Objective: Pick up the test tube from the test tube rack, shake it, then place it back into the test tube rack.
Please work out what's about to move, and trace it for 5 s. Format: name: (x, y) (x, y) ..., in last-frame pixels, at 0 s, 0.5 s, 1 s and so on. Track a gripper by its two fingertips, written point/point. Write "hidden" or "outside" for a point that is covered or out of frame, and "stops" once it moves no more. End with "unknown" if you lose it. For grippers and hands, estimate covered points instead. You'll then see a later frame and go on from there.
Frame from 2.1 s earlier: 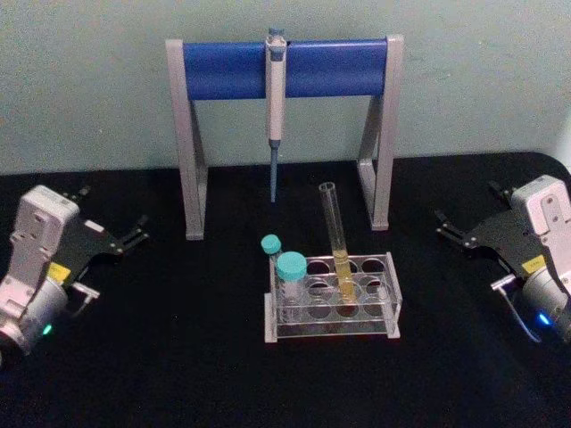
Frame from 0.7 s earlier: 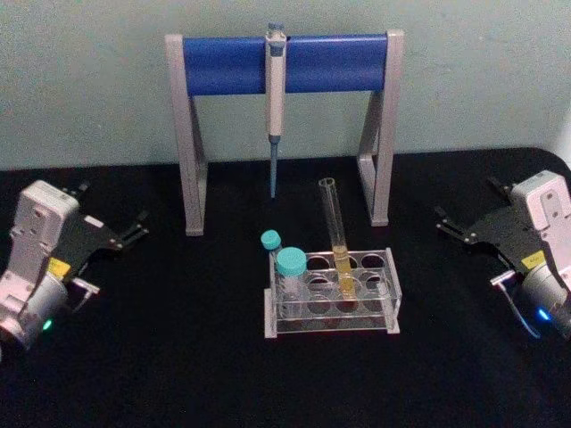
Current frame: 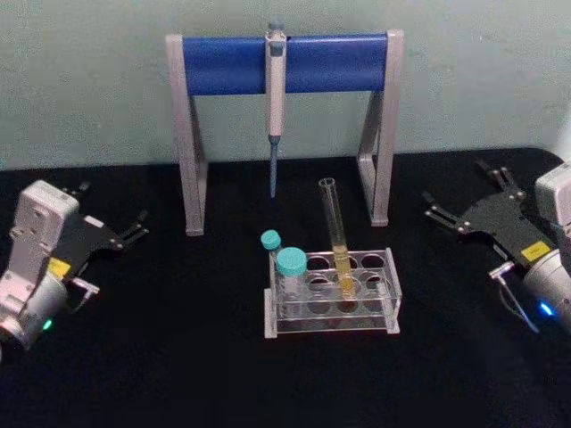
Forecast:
glass test tube with yellow liquid: (337, 243) (337, 243) (337, 243) (337, 243) (337, 243) (338, 243) (340, 243) (341, 232) (343, 219) (365, 160) (367, 156)
robot's right gripper: (428, 203)/(478, 173) (352, 231)/(395, 192) (319, 233)/(360, 196) (315, 233)/(356, 201) (316, 234)/(357, 201) (318, 231)/(354, 203) (328, 223)/(344, 211) (332, 221)/(342, 213) (335, 209)/(345, 201) (367, 144)/(378, 136) (367, 143)/(379, 135)

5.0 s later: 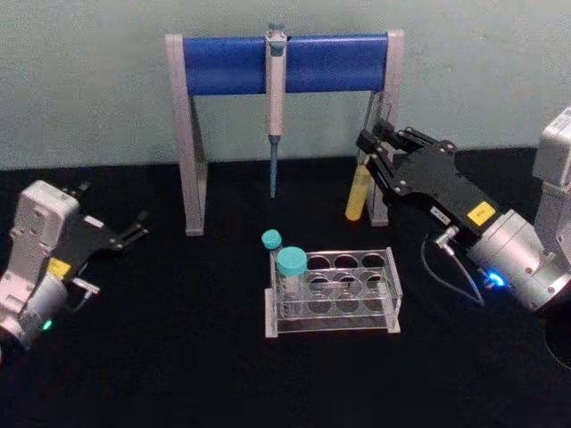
glass test tube with yellow liquid: (367, 156) (367, 159) (355, 177) (392, 201) (401, 176) (372, 172) (368, 193) (410, 195) (397, 160) (361, 177) (388, 218)
robot's right gripper: (367, 143)/(379, 135) (365, 145)/(377, 137) (353, 163)/(363, 153) (385, 190)/(393, 179) (402, 153)/(413, 142) (364, 149)/(375, 139) (361, 187)/(368, 175) (407, 183)/(415, 171) (392, 148)/(403, 138) (359, 162)/(368, 152) (388, 203)/(393, 191)

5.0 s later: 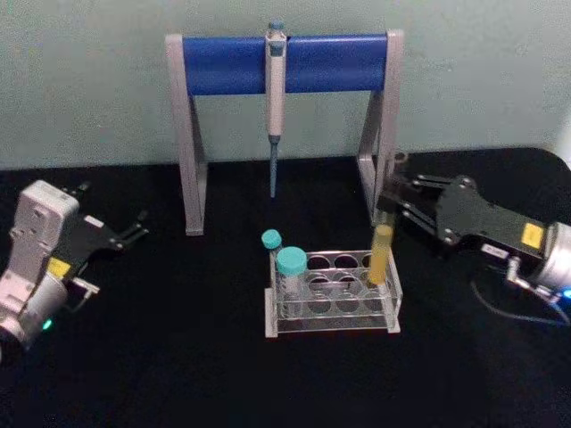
glass test tube with yellow liquid: (388, 218) (415, 189) (386, 169) (366, 196) (386, 205) (386, 195) (374, 196) (364, 199) (353, 214) (346, 229) (343, 238)
robot's right gripper: (388, 203)/(393, 191) (410, 177)/(419, 166) (380, 156)/(390, 146) (366, 176)/(373, 166) (392, 189)/(399, 179) (383, 175)/(391, 165) (373, 177)/(381, 167) (362, 186)/(370, 175) (348, 200)/(356, 190) (340, 217)/(348, 207) (337, 225)/(345, 216)

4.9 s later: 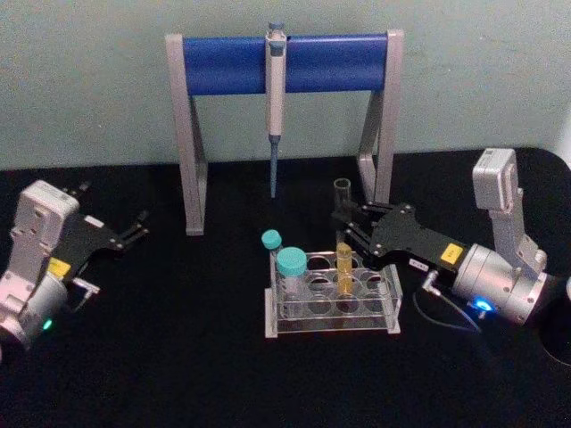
robot's right gripper: (338, 223)/(345, 214) (336, 229)/(344, 220) (335, 231)/(343, 222) (335, 231)/(343, 222) (330, 235)/(345, 216) (323, 244)/(353, 208) (324, 241)/(356, 201) (390, 153)/(440, 127) (421, 207)/(474, 186) (422, 226)/(473, 205) (422, 225)/(473, 204)

